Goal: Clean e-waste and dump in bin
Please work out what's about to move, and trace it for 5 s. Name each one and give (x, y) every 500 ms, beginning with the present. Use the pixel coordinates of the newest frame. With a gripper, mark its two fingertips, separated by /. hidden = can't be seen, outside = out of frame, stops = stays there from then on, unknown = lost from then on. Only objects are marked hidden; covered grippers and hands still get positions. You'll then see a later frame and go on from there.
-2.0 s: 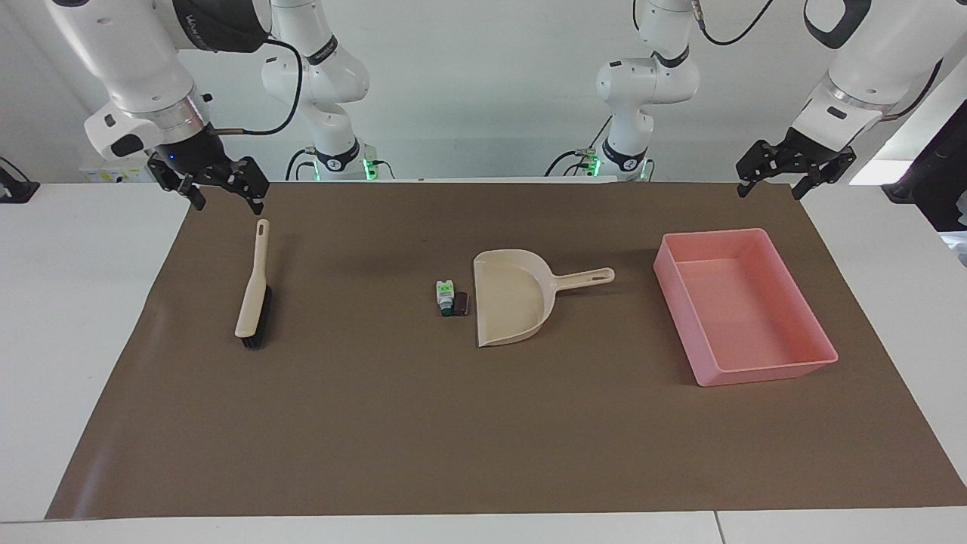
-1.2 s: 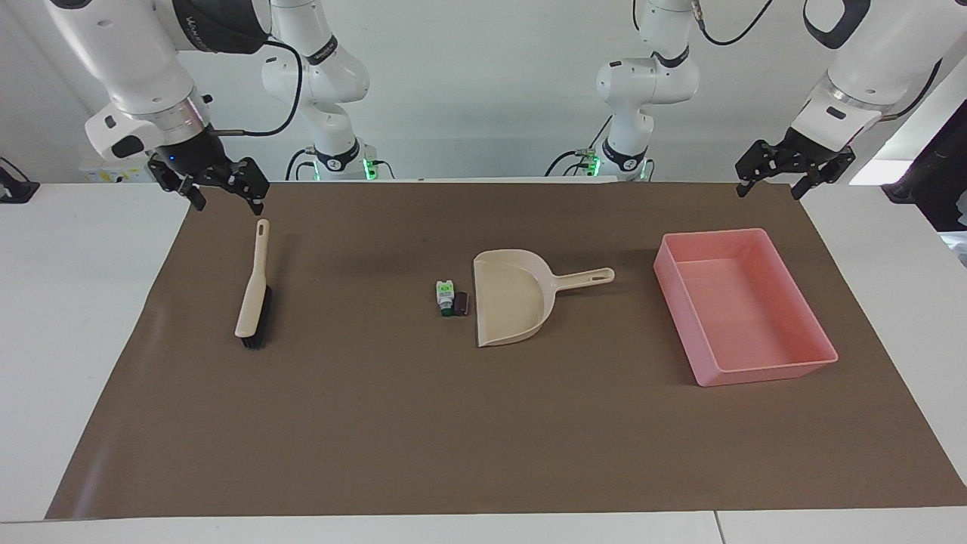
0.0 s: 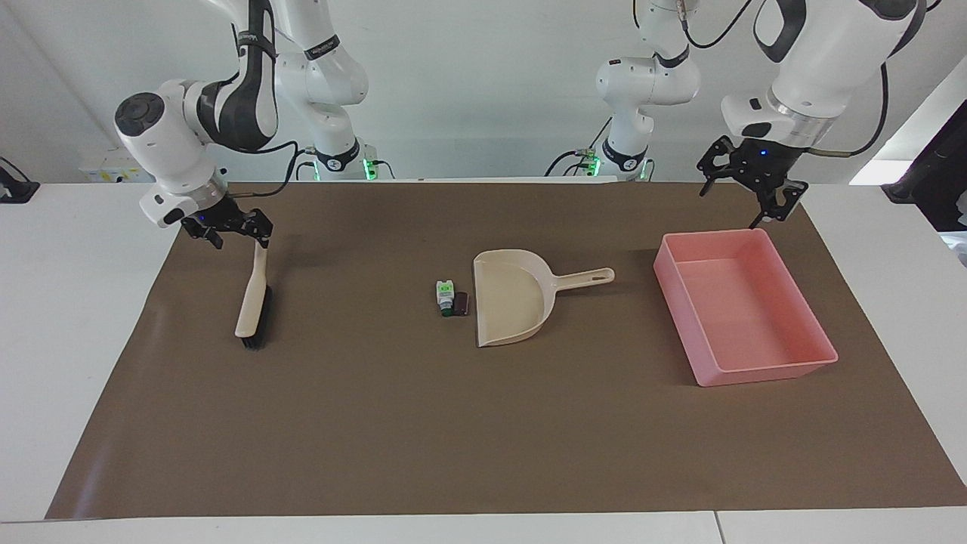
beige hand brush: (254, 293) (254, 293) (253, 293) (262, 293) (304, 293) (357, 284) (394, 271) (405, 267) (409, 270) (412, 272) (422, 276)
robot's left gripper: (708, 193)/(754, 223) (659, 192)/(684, 230) (583, 235)/(600, 269) (567, 254)/(582, 287) (562, 264)/(575, 296) (555, 262)/(569, 294) (558, 264)/(572, 295) (558, 264)/(572, 295) (558, 269)/(570, 295) (563, 282)/(568, 293) (574, 269)/(580, 280)
robot's right gripper: (221, 246)/(263, 246) (238, 252)/(277, 252) (245, 254)/(275, 253) (257, 255)/(268, 255) (285, 253)/(297, 252) (358, 244)/(369, 243) (389, 231)/(400, 231) (395, 229)/(406, 228) (399, 234)/(410, 234) (402, 236)/(412, 235) (406, 239)/(417, 238)

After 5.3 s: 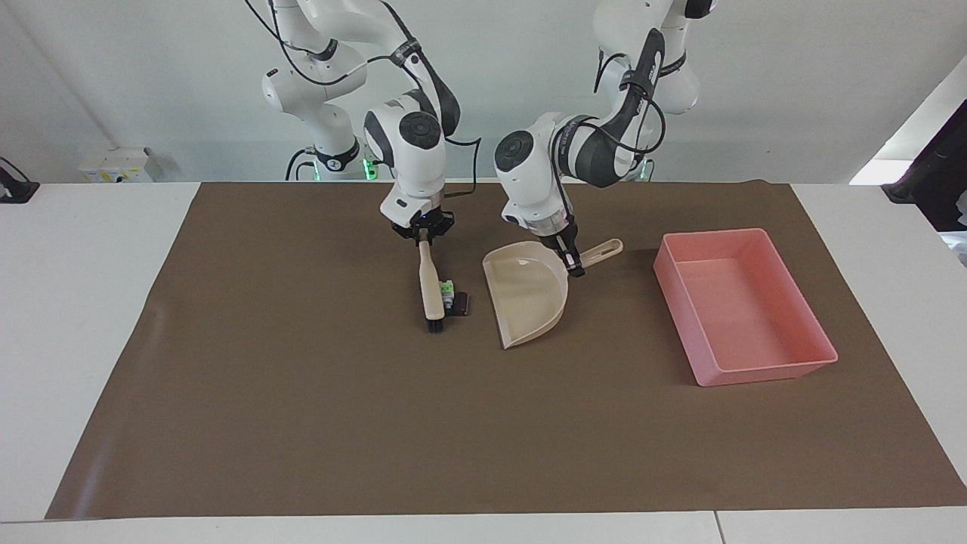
beige hand brush: (429, 280) (459, 275) (498, 267) (509, 261) (469, 253) (372, 262) (267, 291) (246, 297) stops
beige dustpan: (532, 289) (532, 287) (534, 288) (536, 291) (540, 293) (557, 285) (608, 271) (693, 267) (756, 272) (771, 279) (760, 281)
green and white switch: (446, 296) (480, 289) (521, 279) (531, 283) (533, 286) (549, 277) (600, 262) (683, 257) (745, 260) (759, 268) (742, 272)
dark cylindrical capacitor: (461, 304) (491, 307) (519, 315) (532, 316) (539, 313) (557, 305) (612, 290) (704, 284) (769, 286) (776, 301) hidden
robot's left gripper: (575, 264)/(580, 275) (577, 272)/(578, 284) (578, 275)/(580, 287) (582, 283)/(584, 295) (587, 289)/(589, 300) (598, 278)/(600, 290) (665, 263)/(670, 275) (754, 252)/(763, 263) (819, 246)/(831, 258) (838, 257)/(848, 269) (825, 252)/(831, 266)
robot's right gripper: (419, 245)/(430, 244) (444, 238)/(454, 237) (489, 227)/(499, 223) (492, 228)/(501, 224) (463, 207)/(474, 204) (357, 223)/(369, 223) (261, 247)/(273, 246) (245, 254)/(257, 254) (252, 256)/(263, 256) stops

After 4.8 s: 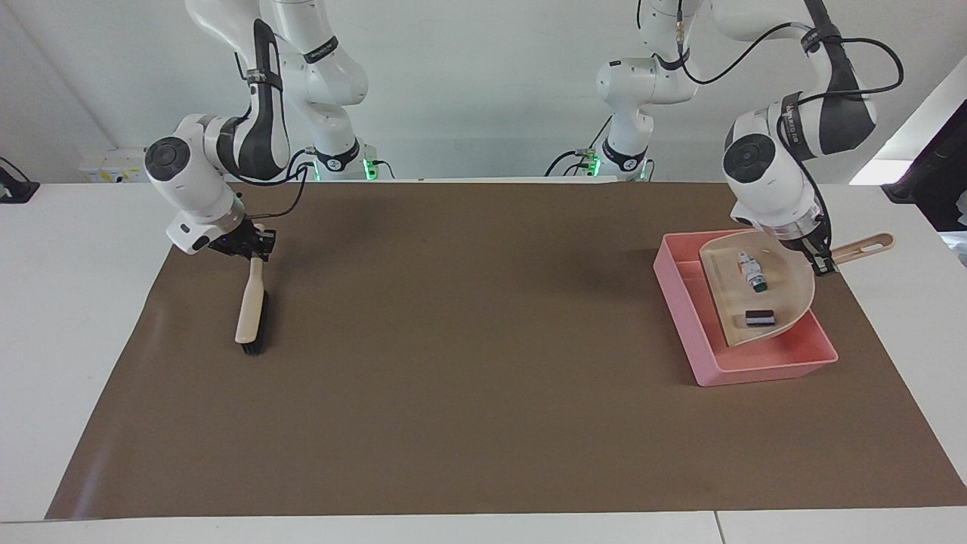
beige dustpan: (765, 283) (763, 276) (772, 268) (715, 265) (611, 272) (531, 281) (503, 293) stops
green and white switch: (751, 272) (724, 281) (697, 296) hidden (692, 299) stops
dark cylindrical capacitor: (760, 317) hidden (721, 357) (717, 351) (722, 358) (722, 359) (718, 349) (721, 356) stops
robot's left gripper: (829, 256)/(836, 269) (829, 242)/(835, 257) (840, 223)/(848, 238) (784, 233)/(791, 247) (666, 259)/(669, 272) (579, 269)/(581, 281) (550, 283)/(551, 294) (549, 283)/(551, 301) (580, 250)/(608, 272) (622, 254)/(667, 254) (694, 241)/(740, 236)
robot's right gripper: (253, 259)/(264, 259) (242, 259)/(272, 257) (212, 258)/(258, 258) (199, 224)/(250, 230) (179, 205)/(231, 214) (175, 198)/(228, 207) (194, 199)/(248, 206) (205, 199)/(259, 206) stops

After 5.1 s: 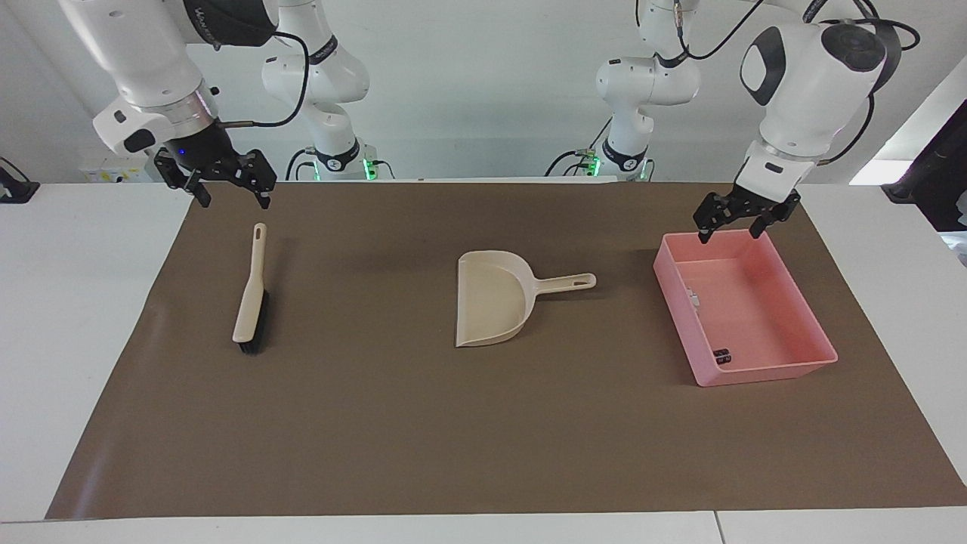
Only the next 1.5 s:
robot's left gripper: (707, 239)/(754, 234) (747, 225)/(797, 223) (741, 214)/(790, 214) (740, 213)/(790, 213)

